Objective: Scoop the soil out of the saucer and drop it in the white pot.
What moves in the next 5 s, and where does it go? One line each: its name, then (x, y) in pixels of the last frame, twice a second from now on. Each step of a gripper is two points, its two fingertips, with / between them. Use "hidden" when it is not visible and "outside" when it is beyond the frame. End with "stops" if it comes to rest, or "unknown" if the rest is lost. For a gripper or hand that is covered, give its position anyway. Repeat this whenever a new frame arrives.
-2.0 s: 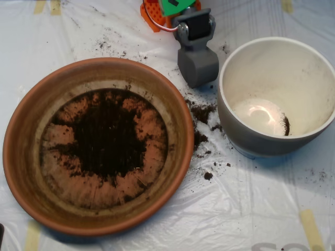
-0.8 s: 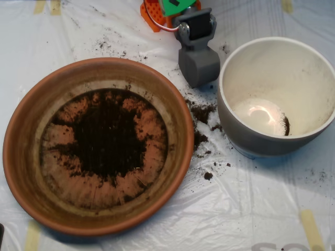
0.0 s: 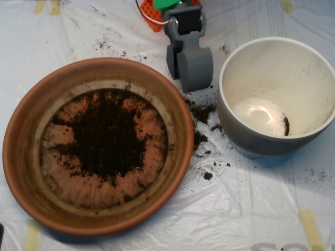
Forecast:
gripper: (194, 82)/(187, 81) (182, 67)/(174, 71) (152, 87)/(150, 81) (132, 113)/(141, 94) (130, 132)/(137, 97) (134, 137)/(137, 95) (129, 151)/(132, 124) (131, 150)/(132, 127) (133, 152)/(133, 137) (128, 148)/(128, 144) (138, 141)/(138, 138)

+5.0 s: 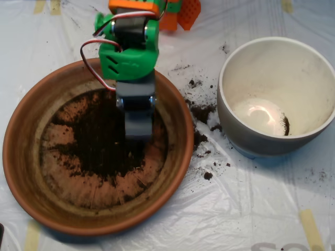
gripper: (137, 142)/(137, 139) (152, 120)/(152, 118) (214, 77)/(211, 77) (280, 94)/(276, 93) (285, 99)/(257, 91) (272, 97)/(247, 88) (171, 104)/(162, 88) (130, 116)/(135, 98) (121, 118)/(132, 82) (121, 125)/(132, 82) (117, 139)/(124, 96)

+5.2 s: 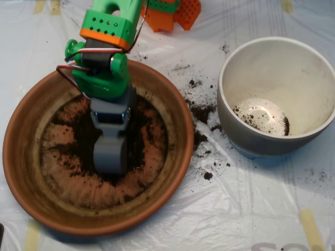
gripper: (118, 139)/(124, 98) (116, 140)/(119, 111) (112, 148)/(114, 133) (124, 144)/(124, 143) (133, 126)/(133, 126) (190, 89)/(190, 89) (286, 75)/(285, 75) (300, 80)/(270, 79) (289, 78)/(248, 74) (281, 79)/(238, 70) (249, 67)/(217, 64)

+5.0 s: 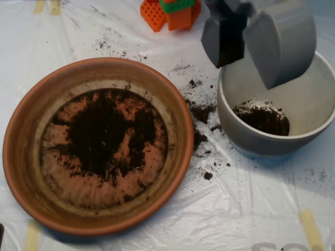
gripper: (249, 67)/(217, 64) (140, 95)/(143, 76) (116, 119)/(126, 85) (111, 132)/(124, 92) (104, 141)/(113, 114) (97, 140)/(98, 136) (110, 134)/(110, 133) (140, 111)/(140, 111) (200, 74)/(200, 74) (278, 70)/(278, 70) (297, 73)/(279, 72)

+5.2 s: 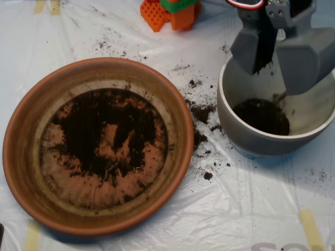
gripper: (293, 78)/(265, 75) (289, 76)/(250, 70) (266, 79)/(230, 70) (175, 82)/(163, 67) (110, 106)/(123, 79) (98, 116)/(117, 80) (93, 128)/(109, 92) (87, 133)/(98, 108) (91, 133)/(92, 132) (110, 127)/(110, 126) (167, 87)/(167, 87)

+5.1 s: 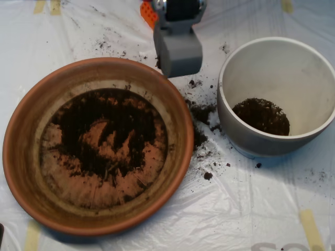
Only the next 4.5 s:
gripper: (183, 77)/(182, 77) (265, 52)/(264, 51) (296, 71)/(283, 70) (285, 74)/(243, 69) (275, 75)/(232, 66) (164, 90)/(161, 68) (98, 104)/(116, 77) (66, 110)/(96, 92) (82, 124)/(107, 99) (67, 127)/(83, 112)

